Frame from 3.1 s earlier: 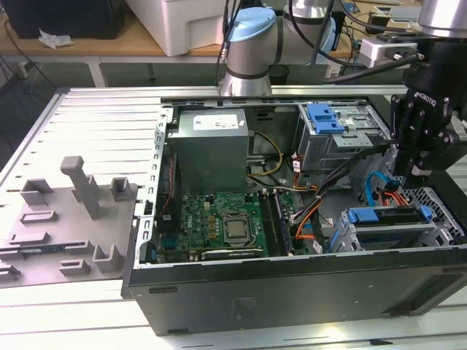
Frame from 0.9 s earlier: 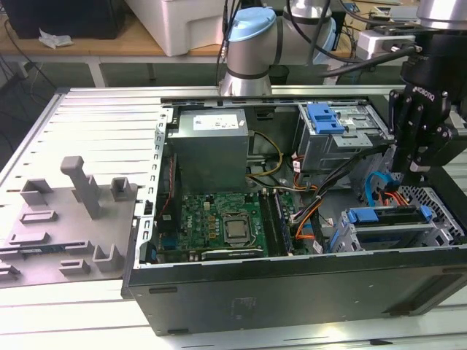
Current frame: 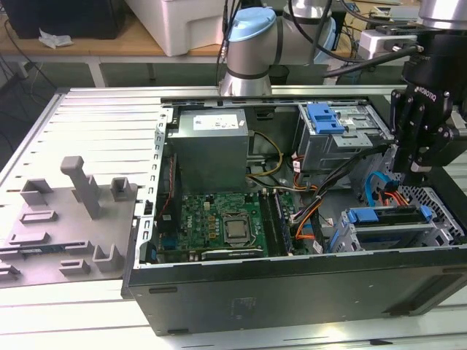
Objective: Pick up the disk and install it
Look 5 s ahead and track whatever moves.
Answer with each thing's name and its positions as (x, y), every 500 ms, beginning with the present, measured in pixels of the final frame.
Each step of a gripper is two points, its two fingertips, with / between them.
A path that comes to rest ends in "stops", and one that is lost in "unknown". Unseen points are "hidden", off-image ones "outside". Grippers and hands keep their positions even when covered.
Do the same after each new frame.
gripper: (399, 170)/(409, 182) (397, 173)/(406, 184) (394, 174)/(403, 185) (393, 174)/(402, 186) (392, 174)/(401, 185) (392, 174)/(400, 186) stops

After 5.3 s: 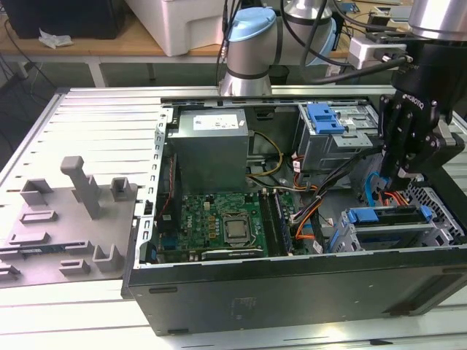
gripper: (388, 174)/(397, 186) (387, 173)/(396, 185) (388, 175)/(396, 187) (388, 175)/(396, 188) (389, 178)/(395, 186) (391, 181)/(393, 184) (390, 181)/(393, 184) (391, 182)/(393, 185) (392, 184)/(394, 187) (394, 186)/(396, 189) (398, 189)/(400, 192)

